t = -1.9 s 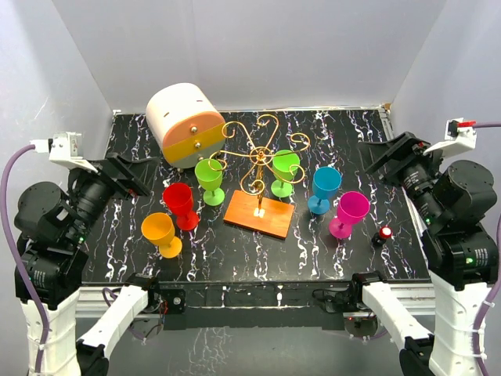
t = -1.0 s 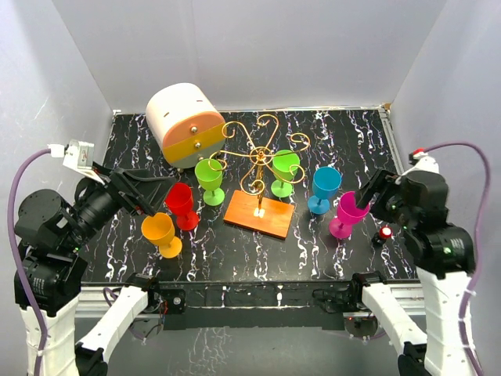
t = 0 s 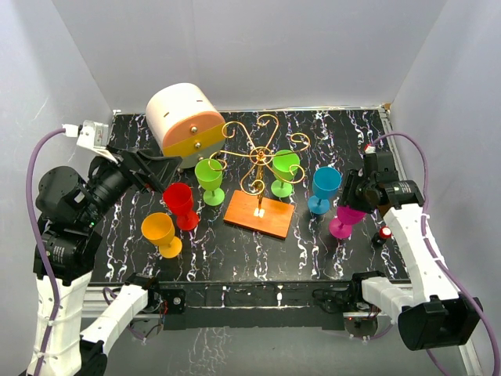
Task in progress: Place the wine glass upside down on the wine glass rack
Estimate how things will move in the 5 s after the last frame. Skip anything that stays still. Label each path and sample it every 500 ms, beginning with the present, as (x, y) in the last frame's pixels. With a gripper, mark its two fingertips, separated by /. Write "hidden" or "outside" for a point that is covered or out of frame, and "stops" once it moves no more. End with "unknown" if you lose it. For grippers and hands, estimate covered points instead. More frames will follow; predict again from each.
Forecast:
magenta wine glass: (349, 214) (350, 213) (352, 210) (370, 181) (386, 141) (355, 123) (324, 116) (310, 116) (312, 110) (315, 105) (308, 103)
robot's left gripper: (154, 150)/(180, 155) (156, 151)/(182, 157) (158, 153)/(183, 158) (157, 152)/(182, 159) (181, 142)/(195, 153) (194, 133)/(198, 141) (213, 120)/(211, 119) (262, 127)/(262, 128) (285, 106)/(287, 103) (288, 86)/(292, 82) (282, 75)/(284, 72)
robot's right gripper: (339, 203)/(350, 206) (335, 206)/(343, 207) (341, 199)/(342, 199) (360, 182)/(362, 183) (393, 139)/(394, 140) (357, 133)/(357, 132) (338, 124)/(338, 124) (332, 127)/(332, 127) (335, 118)/(335, 118) (338, 117)/(338, 117) (330, 120)/(330, 120)

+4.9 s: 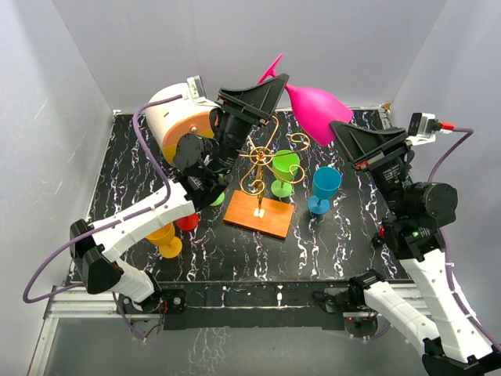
magenta wine glass: (308, 103) (308, 103) (284, 106) (236, 134) (201, 167) (196, 181) (195, 186) (188, 189) (189, 193) (192, 198) (201, 189)
robot's left gripper: (282, 76)/(284, 73) (292, 71)/(293, 71) (272, 73)/(273, 74) (235, 95)/(237, 96) (202, 140)/(204, 142) (205, 158)/(207, 160) (200, 159)/(201, 160) (195, 160)/(197, 162) (198, 172)/(200, 174) (202, 178)/(203, 180) (195, 179)/(208, 195)
robot's right gripper: (331, 120)/(330, 120) (329, 121)/(328, 121) (316, 133)/(316, 133) (293, 148)/(304, 137) (273, 146)/(282, 135) (220, 183)/(231, 163) (181, 212)/(196, 183) (190, 203)/(208, 176) (193, 169)/(204, 167) (194, 172)/(197, 173) (203, 172)/(204, 173)

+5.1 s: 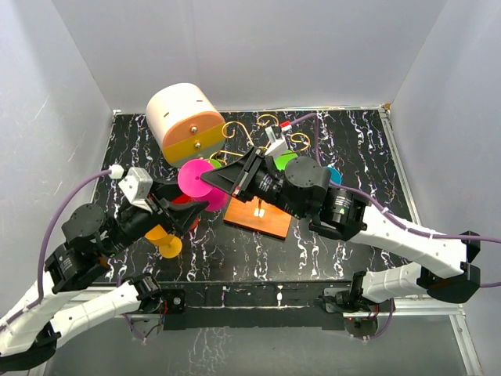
magenta wine glass: (204, 186) (207, 196) (210, 199) (209, 202) (208, 205) (212, 195) (226, 181) (228, 169) (218, 162) (214, 169) (219, 178)
robot's left gripper: (195, 184)/(208, 199) (174, 201)/(181, 208) (182, 197)/(187, 191) (198, 194)/(199, 193) (203, 190)/(203, 190) (209, 177)/(209, 177) (225, 164)/(225, 163) (228, 149)/(229, 148) (213, 141)/(213, 141) (210, 148)/(210, 147) (218, 157)/(218, 156)
robot's right gripper: (203, 175)/(203, 175) (204, 184)/(205, 185) (206, 188)/(207, 188) (203, 194)/(204, 194) (209, 188)/(219, 193) (252, 169)/(262, 175) (254, 170)/(264, 176) stops

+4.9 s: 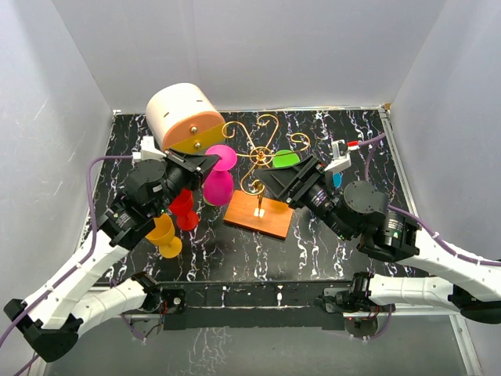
blue wine glass: (324, 189) (324, 189) (324, 189) (324, 189) hidden hidden (324, 189) (324, 190) (337, 178) (366, 150) (355, 133)
robot's left gripper: (216, 156)/(217, 155) (218, 163)/(220, 160) (211, 174)/(216, 164) (206, 181)/(219, 169) (200, 171)/(217, 174) (199, 169)/(218, 173) (194, 169)/(212, 173) (199, 167)/(216, 173) (209, 162)/(223, 170) (235, 153)/(246, 161) (263, 145)/(268, 137)
robot's right gripper: (257, 171)/(265, 176) (257, 171)/(266, 176) (258, 172)/(267, 177) (268, 174)/(280, 178) (309, 167)/(326, 172) (324, 174)/(341, 178) (328, 169)/(343, 174) (336, 186)/(343, 188) (348, 180)/(349, 180) (388, 155)/(389, 156) (383, 141)/(384, 141)

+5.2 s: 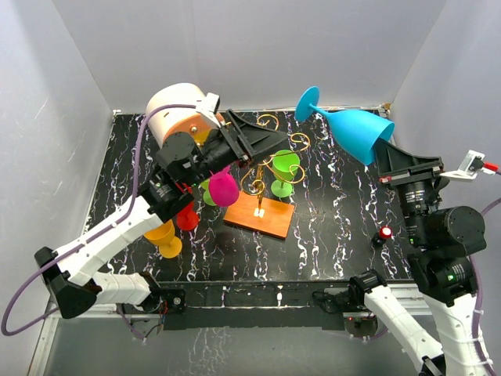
blue wine glass: (349, 128) (337, 125) (332, 123) (330, 123) (322, 113) (301, 114) (303, 131) (317, 148) (321, 156) (324, 162) (330, 171)
robot's left gripper: (280, 144)/(286, 134) (296, 125)/(299, 116) (305, 106)/(309, 100) (307, 96)/(307, 96) (304, 85)/(305, 84) (295, 89)/(297, 90) (300, 104)/(302, 106) (323, 127)/(324, 130) (328, 136)/(329, 139) (327, 141)/(330, 148) (304, 138)/(317, 159)
robot's right gripper: (374, 136)/(374, 137) (359, 134)/(359, 134) (349, 134)/(349, 135) (341, 140)/(341, 140) (334, 147)/(338, 151) (321, 164)/(346, 155) (321, 150)/(344, 127) (305, 162)/(319, 139) (299, 165)/(310, 149) (299, 171)/(311, 154) (310, 172)/(324, 157)

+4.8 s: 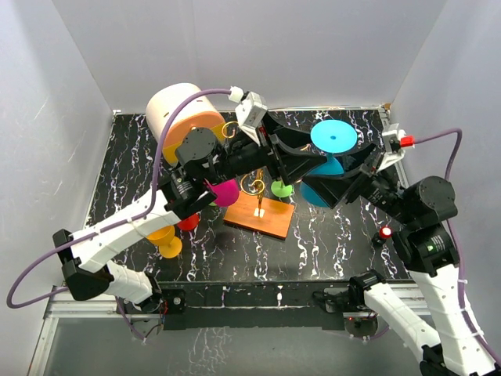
blue wine glass: (326, 167) (336, 176) (322, 187) (319, 188) (310, 180) (299, 184) (292, 183) (290, 186) (293, 189) (297, 185) (297, 186)
robot's left gripper: (316, 138)/(326, 156) (253, 141)/(270, 162) (199, 158)/(222, 170) (194, 159)/(218, 168) (190, 159)/(214, 167) (186, 160)/(210, 167) (183, 161)/(206, 167) (182, 161)/(205, 167) (182, 161)/(206, 167) (181, 162)/(205, 168) (176, 177)/(201, 179)
robot's right gripper: (304, 174)/(316, 158) (314, 180)/(331, 167) (303, 192)/(319, 183) (300, 191)/(316, 180) (294, 184)/(309, 173) (283, 190)/(296, 178) (277, 191)/(287, 179) (276, 196)/(285, 181) (279, 197)/(289, 180) (281, 191)/(294, 178) (280, 194)/(294, 181)

